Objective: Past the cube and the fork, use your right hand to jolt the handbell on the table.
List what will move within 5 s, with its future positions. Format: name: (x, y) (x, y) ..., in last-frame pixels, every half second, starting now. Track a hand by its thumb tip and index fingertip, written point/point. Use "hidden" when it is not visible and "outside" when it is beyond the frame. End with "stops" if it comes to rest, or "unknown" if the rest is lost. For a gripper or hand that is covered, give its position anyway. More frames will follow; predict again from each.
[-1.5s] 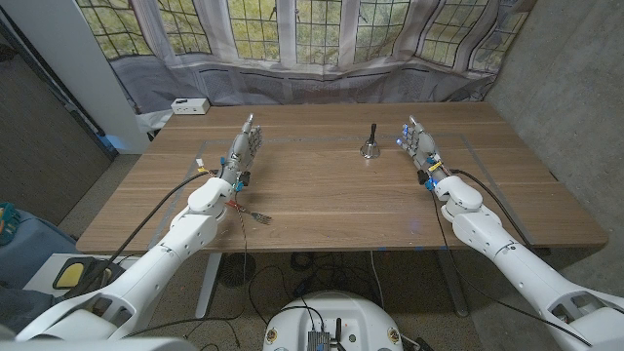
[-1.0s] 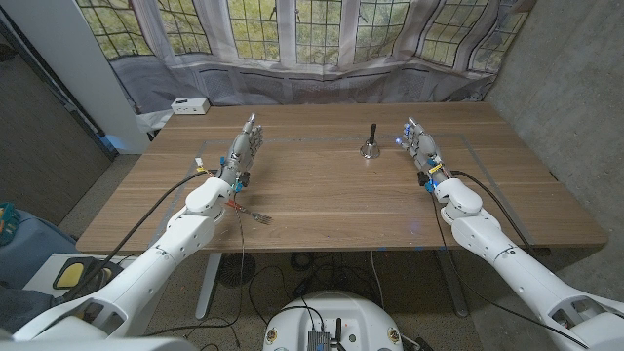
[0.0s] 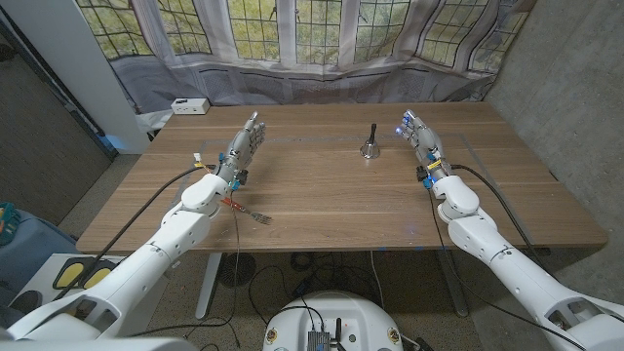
left hand: (256, 112)/(263, 124) (263, 112)/(268, 122) (269, 111)/(272, 121) (268, 108)/(271, 118) (263, 106)/(269, 115) (261, 103)/(267, 112) (263, 103)/(269, 111) (262, 104)/(269, 112) (261, 106)/(267, 113) (261, 108)/(268, 116) (263, 111)/(269, 119)
right hand: (408, 111)/(405, 116) (409, 107)/(405, 111) (409, 103)/(405, 105) (404, 100)/(406, 98) (395, 98)/(400, 93) (388, 97)/(397, 87) (383, 97)/(394, 85) (377, 100)/(388, 84) (373, 103)/(382, 85) (372, 106)/(378, 87) (371, 109)/(374, 90)

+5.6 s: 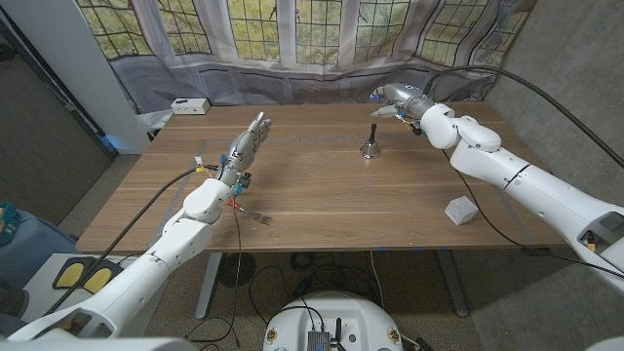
right hand: (371, 114)/(372, 96) (372, 120)/(372, 101) (372, 124)/(371, 107) (372, 126)/(371, 113) (372, 128)/(371, 117) (372, 130)/(371, 120) (372, 131)/(371, 122) (372, 132)/(370, 125) (371, 133)/(368, 128) stops

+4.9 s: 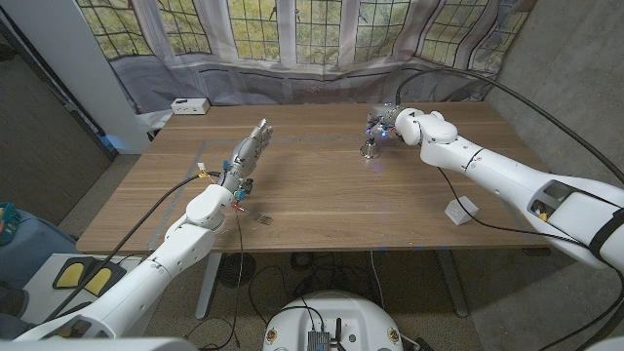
silver handbell with black handle: (371, 145) (372, 145) (372, 145) (373, 144) (373, 142) (375, 137) (377, 131) (382, 129) (387, 131) (381, 132) (356, 118)
right hand: (372, 133)/(368, 132) (374, 133)/(370, 133) (375, 133)/(370, 134) (376, 132)/(370, 133) (377, 129)/(371, 129) (379, 124)/(373, 125) (383, 119)/(377, 119) (389, 117)/(383, 116) (395, 119)/(388, 118) (393, 119)/(386, 118) (373, 108)/(367, 104)

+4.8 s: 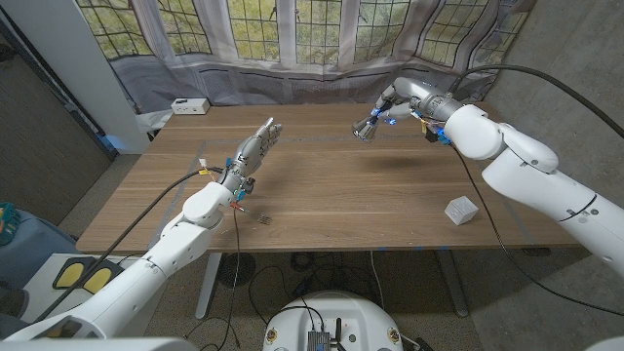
silver handbell with black handle: (368, 126) (339, 105) (335, 96) (360, 132) (404, 138) (445, 141) hidden hidden hidden (407, 124) (353, 116)
right hand: (382, 115)/(375, 112) (360, 97)/(354, 91) (357, 89)/(353, 82) (376, 121)/(370, 117) (413, 126)/(406, 125) (447, 128)/(440, 129) (472, 110)/(467, 110) (483, 98)/(479, 98) (456, 104)/(451, 104) (415, 112)/(408, 112) (369, 106)/(363, 103)

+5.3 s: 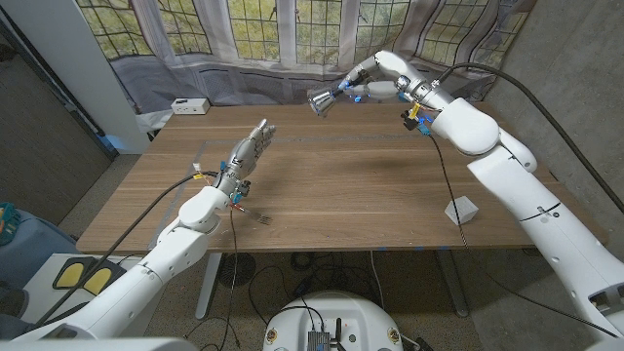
silver handbell with black handle: (325, 99) (328, 106) (332, 113) hidden hidden hidden hidden (454, 115) (429, 126) (397, 138) (382, 142)
right hand: (347, 92)/(342, 86) (349, 97)/(343, 93) (351, 103)/(345, 100) (380, 104)/(373, 102) (426, 103)/(420, 102) (472, 101)/(467, 101) (467, 102)/(462, 103) (462, 103)/(456, 104) (436, 114)/(429, 114) (405, 125)/(399, 126) (389, 129)/(383, 130)

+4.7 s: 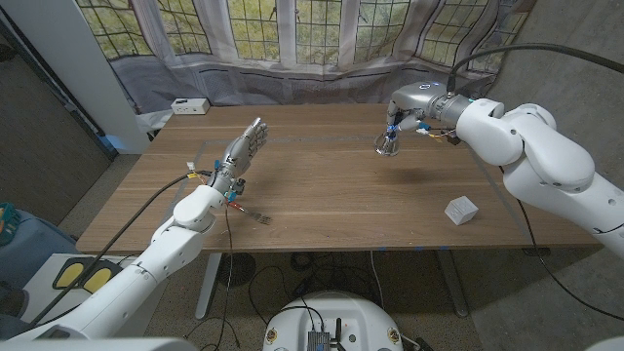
silver handbell with black handle: (388, 140) (377, 143) (367, 145) (359, 149) (356, 151) (353, 154) (352, 157) (353, 160) (354, 162) stops
right hand: (396, 128)/(390, 129) (384, 130)/(378, 131) (373, 133)/(367, 134) (365, 136)/(358, 137) (360, 139)/(354, 140) (357, 142)/(350, 144) (355, 144)/(349, 147) (355, 146)/(349, 149) (356, 148)/(350, 151) stops

